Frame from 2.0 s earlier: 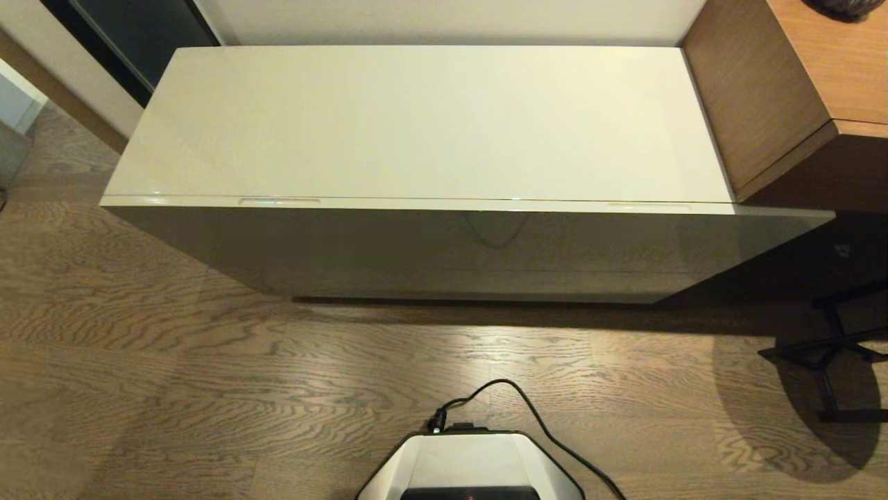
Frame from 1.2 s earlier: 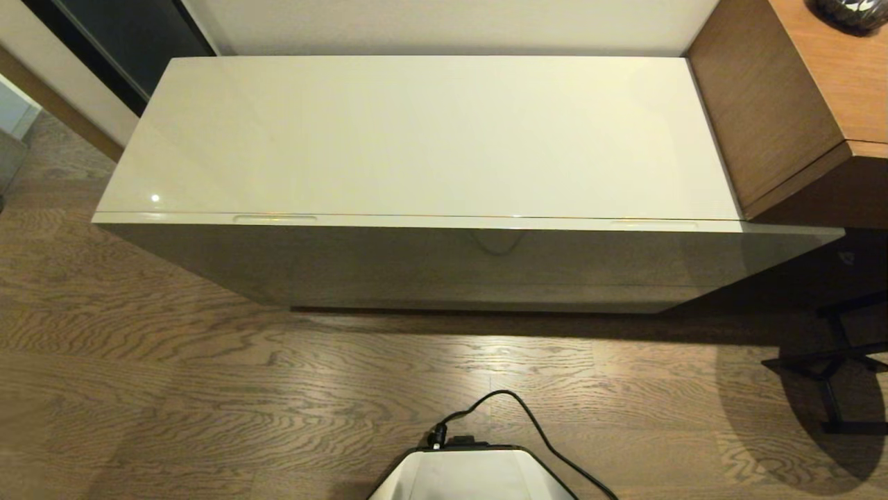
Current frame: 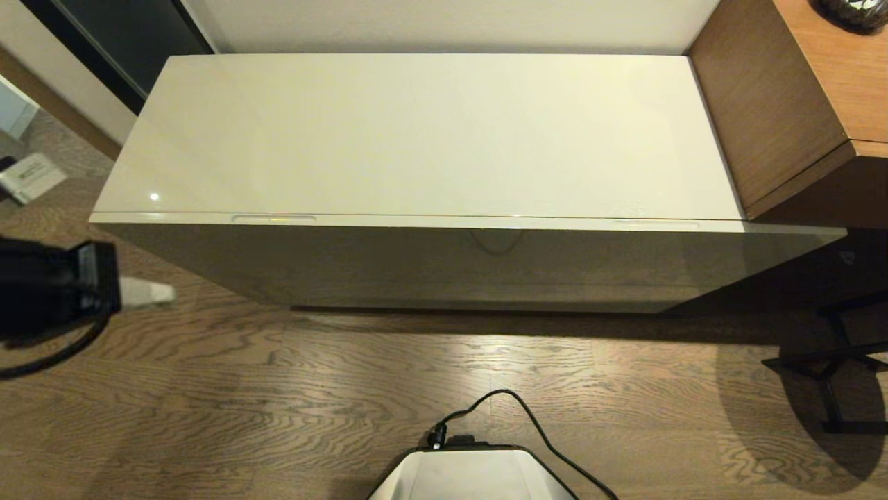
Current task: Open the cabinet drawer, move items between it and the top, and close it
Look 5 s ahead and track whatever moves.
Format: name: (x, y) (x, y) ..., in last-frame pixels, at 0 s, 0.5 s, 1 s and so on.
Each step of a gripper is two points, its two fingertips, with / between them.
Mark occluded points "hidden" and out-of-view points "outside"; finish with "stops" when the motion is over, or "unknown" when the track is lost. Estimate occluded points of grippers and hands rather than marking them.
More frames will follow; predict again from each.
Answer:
glossy cream cabinet drawer: (466, 264) (466, 264) (466, 264) (466, 268) (468, 281) (467, 319) (466, 342) stops
white patterned tissue pack: hidden hidden hidden hidden (326, 240) (315, 298) (308, 333) stops
robot's left gripper: (166, 304)/(169, 302) (260, 222)/(262, 221) (286, 211)/(288, 211) (296, 254)/(298, 253) (289, 319)/(291, 319) (241, 357)/(244, 356) (58, 407)/(62, 406) outside (46, 445)/(49, 443) (117, 414)/(121, 412) (185, 351)/(188, 350)

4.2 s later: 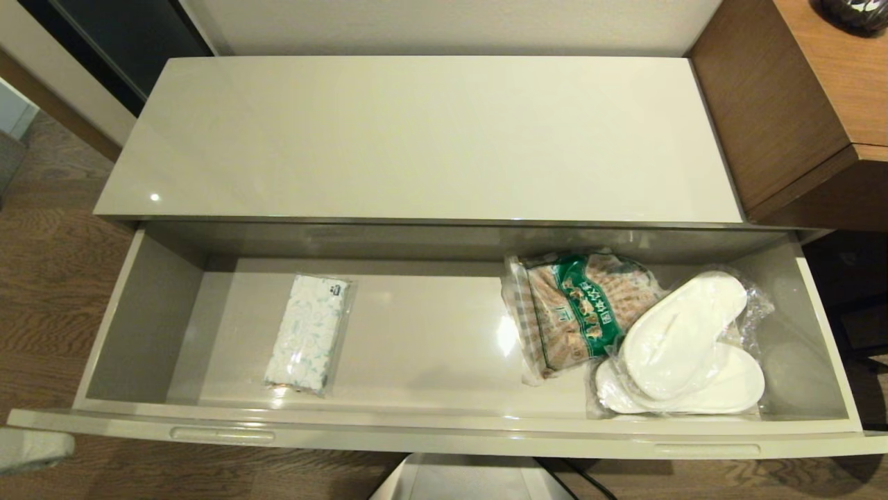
robot's left gripper: (64, 451)/(68, 449) (145, 388)/(148, 386) (190, 346)/(194, 345) (208, 348)/(218, 346) (205, 336)/(255, 330) (224, 342)/(284, 337) (234, 348)/(297, 346) (240, 352)/(302, 350) (252, 335)/(311, 333) (248, 339)/(308, 336) (249, 345)/(308, 343)

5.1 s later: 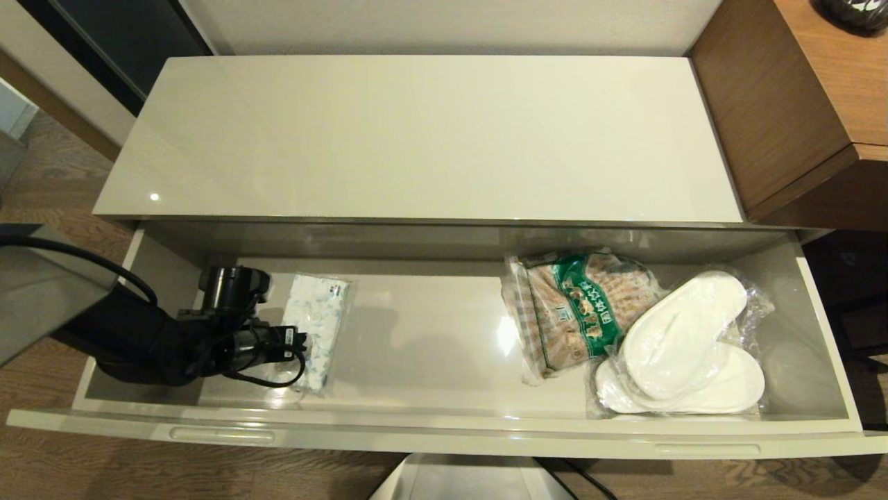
white patterned tissue pack: (308, 333) (308, 333) (308, 333) (308, 333) (309, 333) (308, 331) (304, 331) (292, 322) (273, 307) (216, 239) (181, 163)
robot's left gripper: (249, 346)/(309, 344) (264, 352)/(323, 353) (274, 357)/(332, 359) (280, 358)/(337, 362) (280, 352)/(337, 355) (276, 349)/(333, 350) (278, 351)/(323, 352) (293, 348)/(311, 348) (267, 328)/(287, 328) (212, 308)/(237, 310) (176, 216)/(205, 218)

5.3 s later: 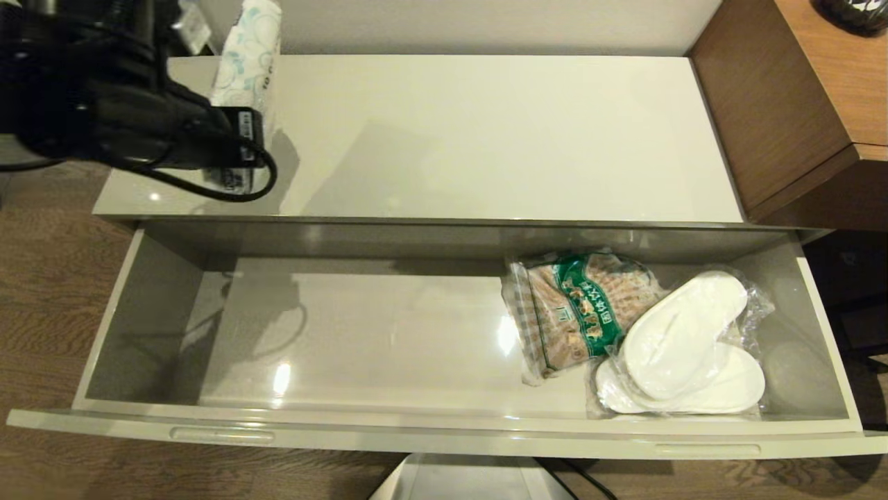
white patterned tissue pack: (241, 94) (295, 116) (314, 125) stops
robot's left gripper: (234, 155)/(259, 156) (290, 161)/(318, 162) (284, 163)/(332, 163) (276, 139)/(339, 138) (256, 111)/(333, 109) (209, 116)/(265, 119) (163, 308)/(167, 308) (180, 423)/(184, 423) (259, 454)/(263, 453) (210, 478)/(214, 478) (169, 498)/(173, 497)

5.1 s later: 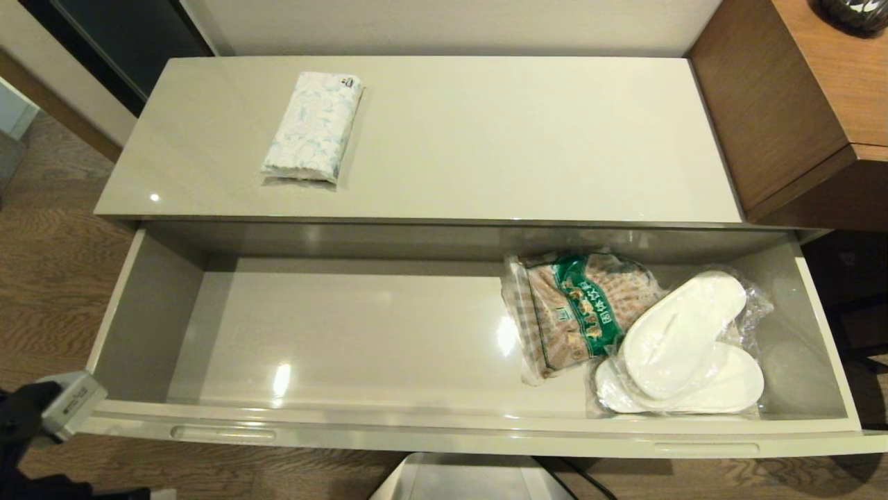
white patterned tissue pack: (315, 128) (315, 128) (315, 128) (315, 128) (315, 128) (315, 128) (315, 128) (315, 129) (311, 128) (250, 167) (207, 275)
robot's left gripper: (169, 497)/(173, 497) (211, 382)/(215, 382) (270, 215)/(273, 214) (272, 152)/(307, 156) (278, 107)/(339, 121) (292, 119)/(358, 136) (287, 133)/(352, 152) (296, 148)/(331, 159) (297, 149)/(316, 155) (230, 152)/(249, 156) (155, 309)/(178, 313)

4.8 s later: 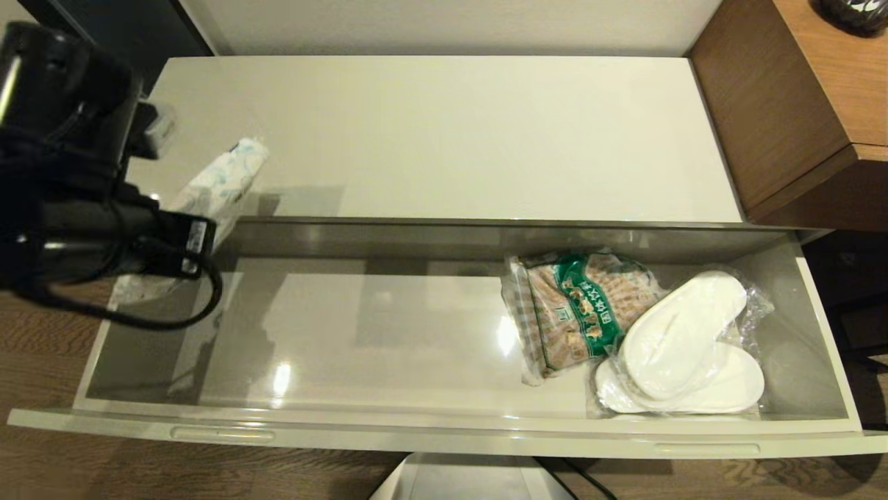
glossy cream cabinet drawer: (466, 342) (466, 342) (466, 342) (466, 342) (466, 342) (466, 342) (466, 342) (466, 342) (466, 342) (468, 310) (469, 285)
white patterned tissue pack: (191, 222) (231, 355) (274, 341) (306, 331) (317, 344) (318, 344) (318, 344) (318, 344) (318, 344) (324, 300) (329, 264)
robot's left gripper: (168, 238)/(191, 242) (188, 396)/(208, 401) (275, 341)/(291, 342) (294, 343)/(309, 344) (283, 344)/(326, 346) (246, 333)/(313, 336) (165, 363)/(178, 364) outside outside (290, 470)/(293, 470) (329, 242)/(332, 241)

